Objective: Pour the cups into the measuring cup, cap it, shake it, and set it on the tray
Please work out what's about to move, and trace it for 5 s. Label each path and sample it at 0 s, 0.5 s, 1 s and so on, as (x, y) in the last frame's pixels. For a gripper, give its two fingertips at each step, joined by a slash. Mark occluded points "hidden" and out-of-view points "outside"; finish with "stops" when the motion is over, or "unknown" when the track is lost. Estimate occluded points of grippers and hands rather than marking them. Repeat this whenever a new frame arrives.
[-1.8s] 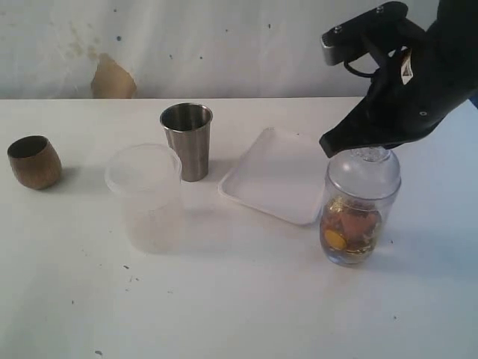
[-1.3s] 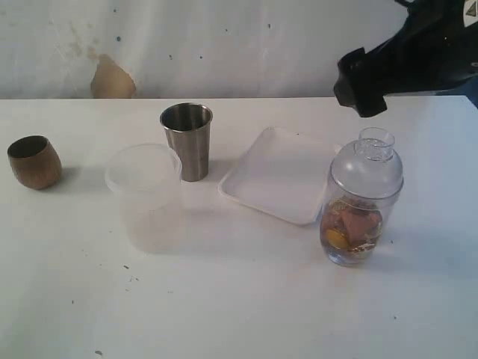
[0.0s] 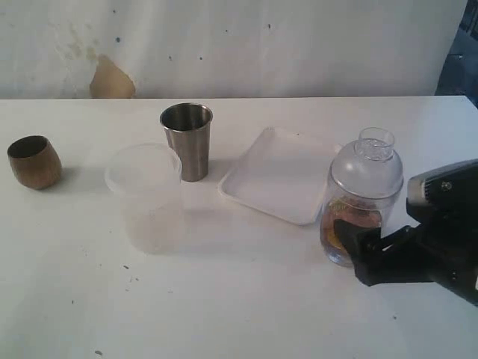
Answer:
clear plastic measuring shaker with lid: (361, 199) (361, 198) (361, 197) (358, 194) (356, 193) (366, 141) (363, 109) (356, 93) (299, 90) (263, 88) (248, 90)
robot's right gripper: (340, 226)/(405, 204) (332, 219)/(394, 204) (313, 215)/(370, 200) (311, 211)/(368, 196) (313, 211)/(362, 196) (324, 171)/(378, 161) (312, 134)/(366, 125) (279, 128)/(333, 107) (263, 117)/(317, 96) (235, 118)/(289, 97) (214, 128)/(265, 96)

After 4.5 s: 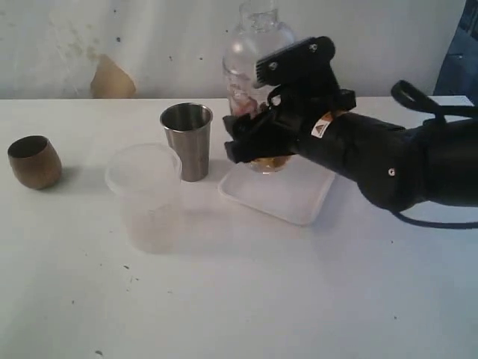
clear plastic measuring shaker with lid: (263, 88) (248, 90) (219, 96) (217, 104) (222, 107) (225, 93) (223, 93) (220, 92) (214, 97) (209, 93) (210, 86)
robot's right gripper: (235, 118)/(289, 97) (214, 128)/(265, 96) (206, 136)/(244, 91) (222, 142)/(250, 92) (230, 139)/(259, 90) (233, 128)/(252, 74) (235, 124)/(246, 68) (234, 117)/(236, 60) (231, 116)/(223, 61) (227, 109)/(216, 55) (227, 101)/(215, 47)

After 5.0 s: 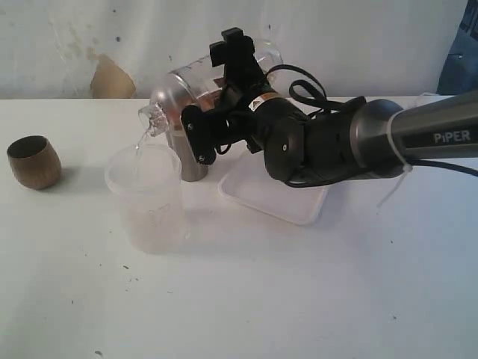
clear plastic measuring shaker with lid: (210, 86) (211, 75) (211, 64) (209, 60) (208, 57) (208, 56) (205, 55) (200, 49) (195, 45) stops
robot's right gripper: (227, 101)/(215, 47) (228, 87)/(216, 32) (228, 74)/(216, 19) (225, 69)/(209, 15) (227, 67)/(211, 13) (225, 64)/(206, 12) (222, 64)/(201, 12) (218, 51)/outside (214, 45)/outside (211, 45)/outside (211, 45)/outside

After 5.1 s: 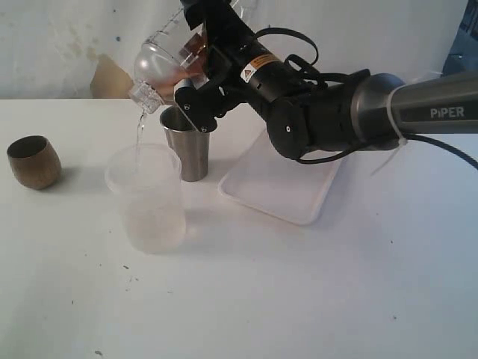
clear plastic measuring shaker with lid: (193, 44) (193, 44) (194, 43) (195, 49) (194, 61) (192, 70) (183, 73) (174, 73) (172, 70) (169, 67) (161, 56)
robot's right gripper: (211, 45)/outside (211, 45)/outside (212, 45)/outside (212, 46)/outside (210, 69)/(188, 17) (211, 70)/(183, 23) (200, 70)/(165, 29) (188, 61)/(147, 26) (181, 38)/(140, 1) (188, 55)/(146, 20) (181, 43)/(140, 7)

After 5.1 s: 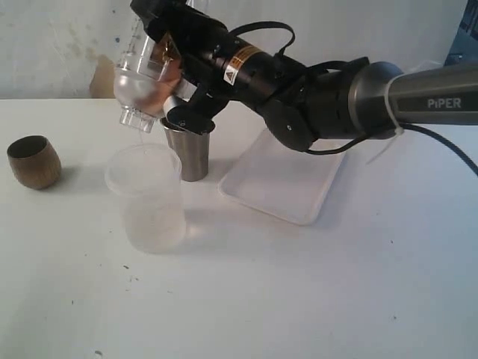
clear plastic measuring shaker with lid: (158, 52) (152, 44) (150, 40) (148, 37) (175, 30) (247, 19) (274, 16) (286, 24) (285, 47) (285, 47) (285, 62)
robot's right gripper: (178, 35)/outside (173, 17)/outside (172, 14)/outside (172, 14)/outside (167, 36)/outside (248, 45)/outside (260, 51)/(299, 7) (257, 38)/(311, 25) (250, 61)/(301, 59) (250, 61)/(301, 59) (244, 83)/(293, 80)

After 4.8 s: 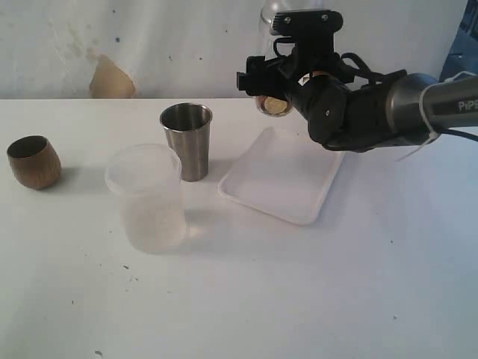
clear plastic measuring shaker with lid: (285, 48) (285, 82) (287, 102) (288, 104) (288, 113) (290, 121) stops
robot's right gripper: (249, 63)/(300, 61) (250, 107)/(296, 103) (257, 116)/(303, 111) (258, 117)/(303, 113) (254, 129)/(305, 123) (253, 126)/(307, 118) (252, 99)/(309, 91) (251, 57)/(313, 46) outside outside outside

